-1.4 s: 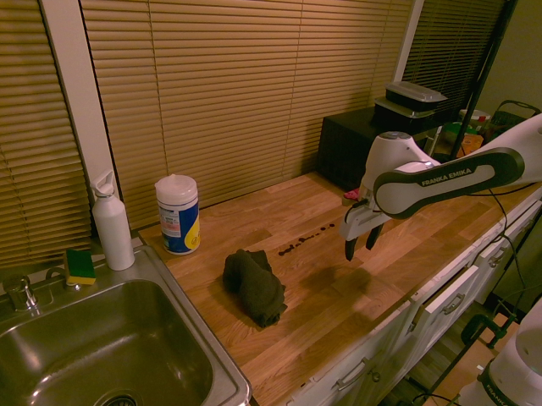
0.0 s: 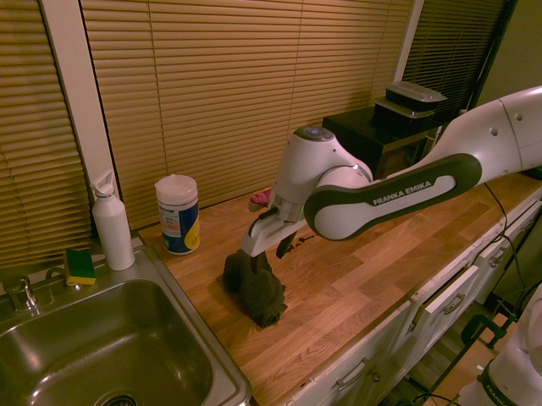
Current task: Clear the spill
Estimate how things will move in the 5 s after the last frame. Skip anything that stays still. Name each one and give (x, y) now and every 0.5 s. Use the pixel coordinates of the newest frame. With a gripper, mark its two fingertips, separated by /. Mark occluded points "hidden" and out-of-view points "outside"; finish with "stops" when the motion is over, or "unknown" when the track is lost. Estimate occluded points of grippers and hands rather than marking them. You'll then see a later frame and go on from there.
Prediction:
dark green towel: (255, 286) (255, 286) (255, 286) (257, 284) (264, 277) (286, 259) (312, 241) (335, 229) (343, 225) (331, 235) (309, 251)
gripper: (281, 257)/(258, 272) (258, 262)/(232, 278) (258, 263)/(231, 279) (259, 264)/(241, 274) (260, 261)/(253, 265) (282, 244)/(279, 245) (314, 228)/(311, 229) (340, 217)/(337, 218) (345, 215)/(342, 216) (327, 224)/(324, 225) (298, 245)/(294, 247)

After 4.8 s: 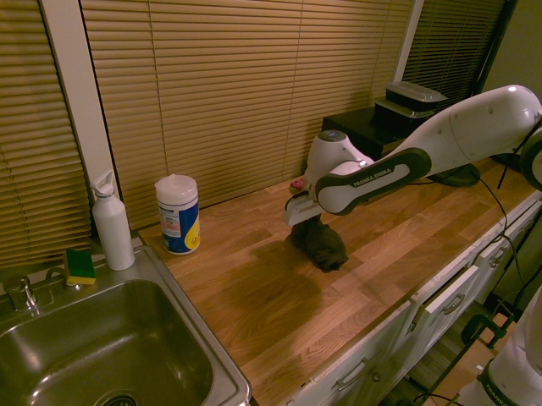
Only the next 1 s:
dark green towel: (319, 244) (295, 261) (274, 277)
gripper: (309, 236)/(305, 237) (282, 257)/(278, 259) (259, 267)/(255, 269)

